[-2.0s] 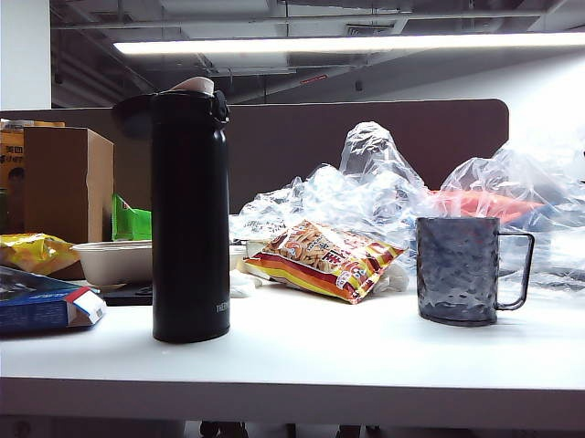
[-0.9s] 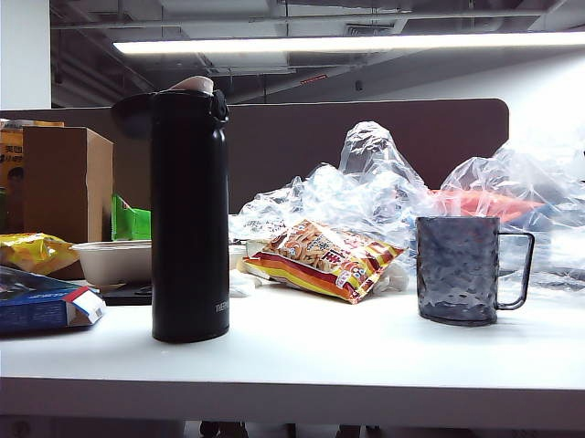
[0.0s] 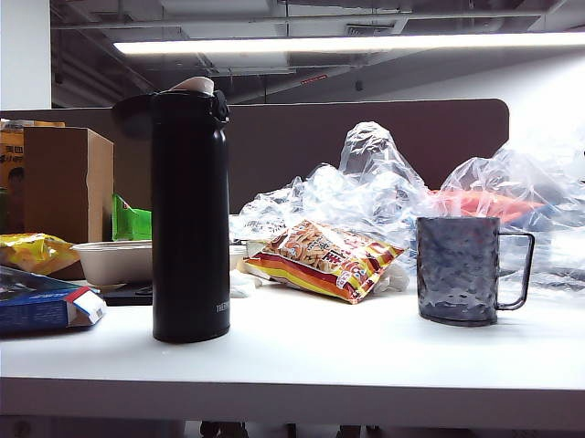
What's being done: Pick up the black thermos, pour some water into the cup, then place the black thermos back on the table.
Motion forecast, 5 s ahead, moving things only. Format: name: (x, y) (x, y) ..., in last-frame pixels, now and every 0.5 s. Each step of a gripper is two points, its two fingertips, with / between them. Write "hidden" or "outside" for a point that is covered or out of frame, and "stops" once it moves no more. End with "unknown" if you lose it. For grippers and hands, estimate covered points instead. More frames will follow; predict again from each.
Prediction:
black thermos: (188, 212) (188, 212) (188, 212) (188, 212) (188, 212) (188, 212) (189, 212) (192, 212) (220, 196) (273, 165) (313, 168)
robot's left gripper: outside (57, 80)/(110, 26) (92, 169)/(155, 151) (118, 208)/(182, 199) (142, 220)/(205, 213) (159, 209)/(221, 201) (173, 204)/(234, 196) (190, 205)/(233, 198) (195, 180)/(238, 183) (280, 151)/(309, 169) (326, 163)/(339, 200)
robot's right gripper: outside outside outside outside/(403, 4) outside/(403, 3) outside/(404, 4) outside/(406, 8) outside/(410, 10) outside/(423, 6) (492, 26)/(560, 53) (498, 128)/(501, 130)

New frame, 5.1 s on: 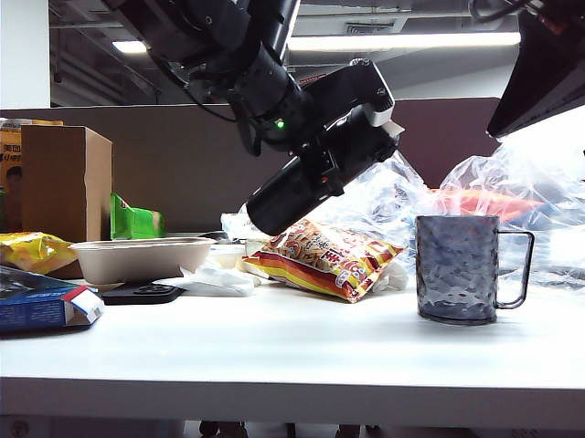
black thermos: (323, 169) (346, 170) (363, 162) (373, 154) (376, 147) (377, 130) (378, 127) (378, 127) (378, 126) (367, 125) (347, 122)
robot's left gripper: (328, 152)/(342, 189) (365, 160)/(367, 203) (371, 148)/(369, 192) (385, 131)/(384, 176) (385, 127)/(378, 173) (387, 108)/(380, 154) (389, 107)/(378, 154) (390, 106)/(377, 153) (390, 105)/(378, 152) (389, 105)/(378, 152) (341, 115)/(357, 152)
robot's right gripper: (490, 134)/(493, 135) (489, 144)/(492, 145) (494, 140)/(497, 141) (489, 131)/(492, 132) (496, 123)/(499, 124) (496, 123)/(499, 124) (496, 123)/(499, 124) (533, 147)/(536, 147) (545, 150)/(548, 151) (544, 150)/(548, 151) (541, 140)/(544, 140)

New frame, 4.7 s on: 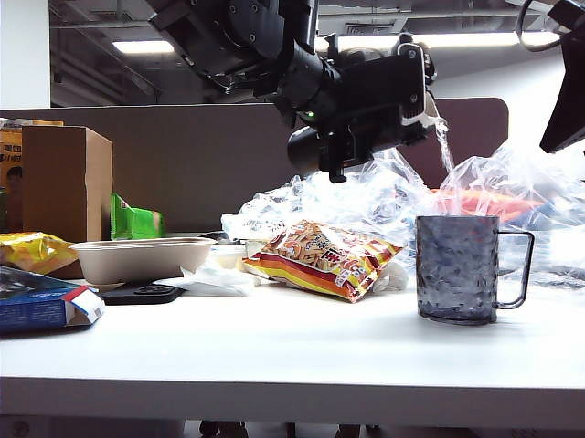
black thermos: (361, 125) (336, 120) (317, 84) (268, 106) (217, 177) (224, 207) stops
robot's left gripper: (371, 109)/(372, 153) (326, 112)/(356, 141) (296, 64)/(340, 66) (247, 141)/(291, 131) (207, 173)/(250, 165) (219, 205)/(260, 201) (220, 208)/(262, 205) (201, 209)/(260, 193) (122, 64)/(124, 62) (35, 103)/(37, 102) (44, 160)/(45, 159)
robot's right gripper: (544, 150)/(547, 150) (543, 111)/(546, 111) (524, 77)/(527, 78) (518, 71)/(521, 73) (486, 84)/(488, 85) (415, 111)/(417, 113) (415, 112)/(417, 113) (440, 89)/(442, 91) (582, 28)/outside outside (583, 194)/outside

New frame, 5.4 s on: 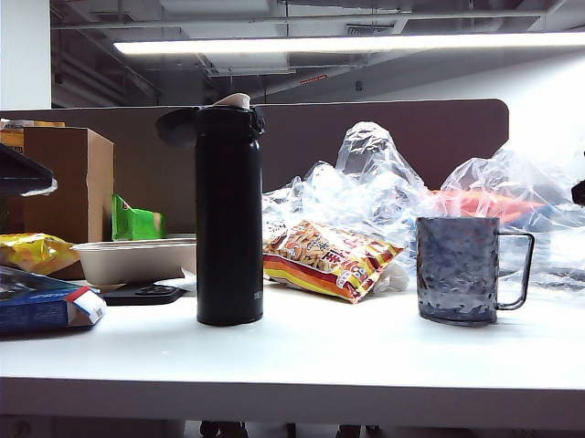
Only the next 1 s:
robot's left gripper: (41, 176)/(42, 175) outside outside
robot's right gripper: (583, 193)/outside outside outside

